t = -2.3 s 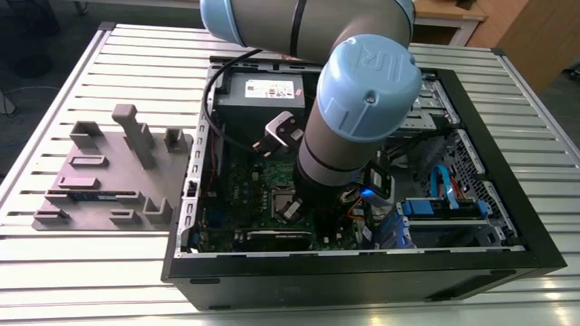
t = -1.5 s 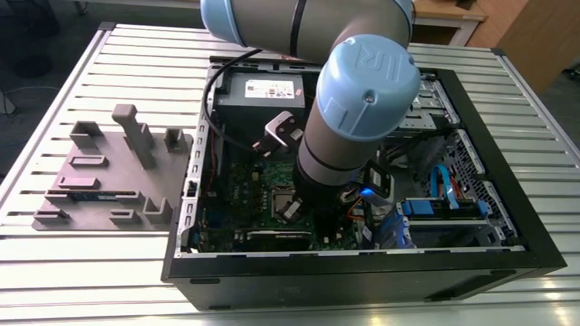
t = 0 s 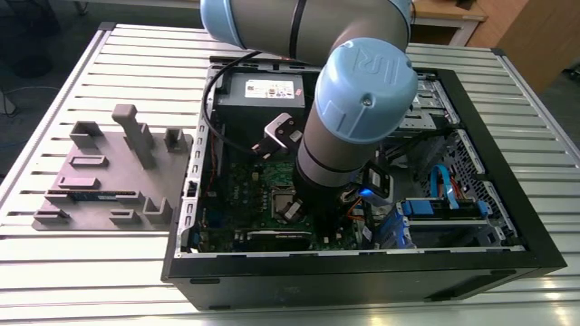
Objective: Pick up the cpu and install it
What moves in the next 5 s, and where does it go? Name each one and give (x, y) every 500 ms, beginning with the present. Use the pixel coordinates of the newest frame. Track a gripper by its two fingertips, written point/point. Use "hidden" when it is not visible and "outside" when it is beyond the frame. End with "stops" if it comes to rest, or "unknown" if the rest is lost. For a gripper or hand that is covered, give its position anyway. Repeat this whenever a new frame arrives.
gripper: (308, 211)/(308, 211) (308, 210)/(308, 210) (309, 208)/(309, 209) (309, 205)/(309, 206) (311, 201)/(310, 201) (310, 199)/(309, 199) (302, 195)/(301, 195) (299, 191)/(299, 191) (300, 185)/(300, 185) stops

